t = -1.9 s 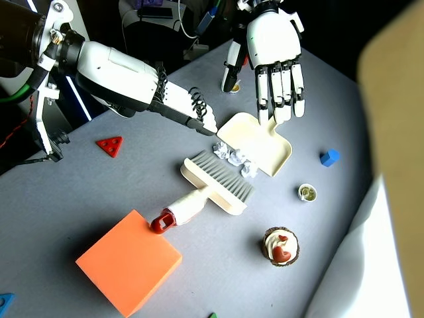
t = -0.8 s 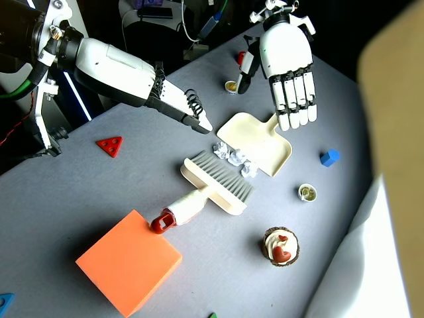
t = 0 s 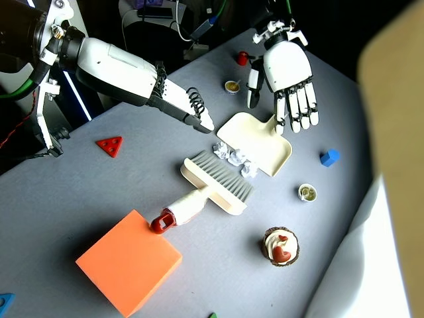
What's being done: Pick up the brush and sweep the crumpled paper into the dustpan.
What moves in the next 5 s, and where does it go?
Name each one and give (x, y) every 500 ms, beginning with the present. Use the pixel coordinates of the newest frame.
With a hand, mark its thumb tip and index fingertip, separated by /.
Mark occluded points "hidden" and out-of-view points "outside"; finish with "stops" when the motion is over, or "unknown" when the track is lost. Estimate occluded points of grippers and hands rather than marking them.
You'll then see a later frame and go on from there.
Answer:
cream dustpan: (256, 142) (256, 142) (256, 141) (254, 139) (254, 138) (260, 139) (261, 145) (263, 149) (265, 152) stops
left robot hand: (131, 105)/(209, 132) (131, 105)/(210, 131) (131, 105)/(210, 132) (132, 103)/(211, 131) (136, 115)/(208, 136) (143, 152)/(199, 155) (151, 183)/(200, 193) (166, 197)/(215, 213) (172, 203)/(222, 229) (175, 207)/(213, 239) (175, 210)/(185, 235)
right robot hand: (251, 107)/(279, 133) (264, 112)/(294, 136) (265, 117)/(285, 132) (266, 120)/(280, 130) (269, 119)/(282, 131) (277, 120)/(291, 131) (279, 126)/(293, 137) (281, 129)/(296, 140) (284, 131)/(298, 142) stops

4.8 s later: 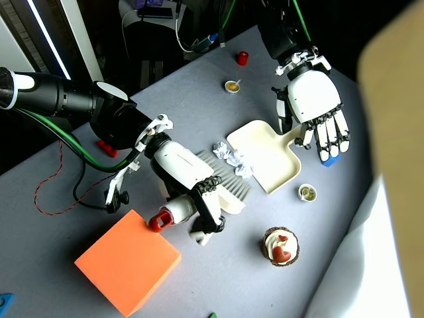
cream hand brush with red handle tip: (203, 191) (204, 197) (210, 189) (217, 165) (221, 155) (225, 156) (236, 153) (243, 148) (249, 141) (249, 143) (246, 149)
crumpled white paper ball: (221, 150) (240, 154) (244, 157) hidden hidden hidden hidden hidden hidden hidden hidden
crumpled white paper ball: (235, 158) (254, 163) (261, 165) (262, 166) (263, 166) (264, 168) hidden hidden hidden hidden hidden
crumpled white paper ball: (244, 170) (257, 184) (262, 189) (261, 189) (260, 190) (261, 189) (266, 181) (270, 178) (274, 178) (277, 178) (279, 177)
left robot hand: (176, 207)/(197, 238) (173, 213)/(168, 230) (187, 218)/(167, 207) (203, 203)/(192, 166) (212, 190)/(212, 145) (221, 188)/(225, 143) (237, 186)/(240, 148) (249, 180)/(251, 143) (258, 173)/(258, 131) (259, 176)/(259, 134) (254, 183)/(253, 143)

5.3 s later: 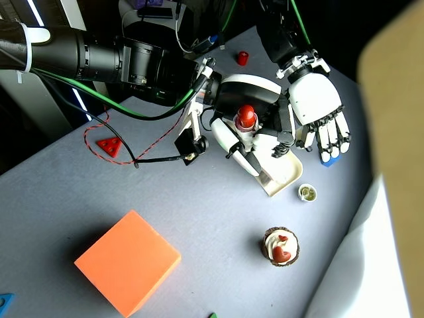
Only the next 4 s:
cream hand brush with red handle tip: (249, 144) (251, 140) (247, 131) (214, 159) (200, 178) (194, 184) (190, 191) (190, 197) (191, 199)
left robot hand: (257, 174)/(255, 136) (260, 171)/(257, 134) (257, 165)/(249, 125) (214, 195)/(204, 156) (194, 215)/(183, 176) (178, 218)/(189, 200) (164, 201)/(231, 200) (164, 193)/(258, 196) (167, 197)/(261, 201)
right robot hand: (288, 133)/(300, 146) (288, 134)/(301, 146) (288, 134)/(301, 146) (289, 134)/(303, 145) (288, 137)/(308, 153) (285, 137)/(314, 160) (291, 135)/(324, 161) (291, 131)/(325, 158) (285, 127)/(319, 156)

